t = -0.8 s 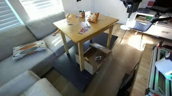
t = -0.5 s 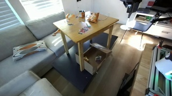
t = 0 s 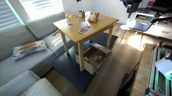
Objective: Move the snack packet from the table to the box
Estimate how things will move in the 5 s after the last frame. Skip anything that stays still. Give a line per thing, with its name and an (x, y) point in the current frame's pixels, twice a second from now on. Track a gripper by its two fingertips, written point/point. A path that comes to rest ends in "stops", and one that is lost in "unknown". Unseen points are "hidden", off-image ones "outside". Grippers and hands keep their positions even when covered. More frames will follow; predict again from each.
orange snack packet: (94, 18) (94, 18) (94, 18) (94, 18) (94, 18) (94, 18) (94, 18) (94, 17) (95, 17) (100, 15) (110, 13)
gripper: (134, 11)/(129, 13) (132, 6)/(126, 7) outside (107, 5)/(102, 3) (106, 7)/(102, 5) (105, 8)/(100, 7) (103, 12)/(99, 10) (99, 13)/(97, 12) (97, 14)/(97, 14) (101, 8)/(101, 8) (111, 6)/(111, 6)

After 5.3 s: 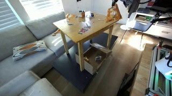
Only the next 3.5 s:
orange snack packet: (114, 14) (113, 23) (113, 32) (112, 37) (109, 40) (105, 45) (100, 49) (98, 52)
gripper: (113, 7)/(113, 7) (114, 12)/(114, 12) (114, 26)/(114, 26) (113, 30)/(113, 30) (110, 33)/(110, 33) (107, 40)/(107, 40) (104, 42)/(104, 42) (102, 48)/(101, 48)

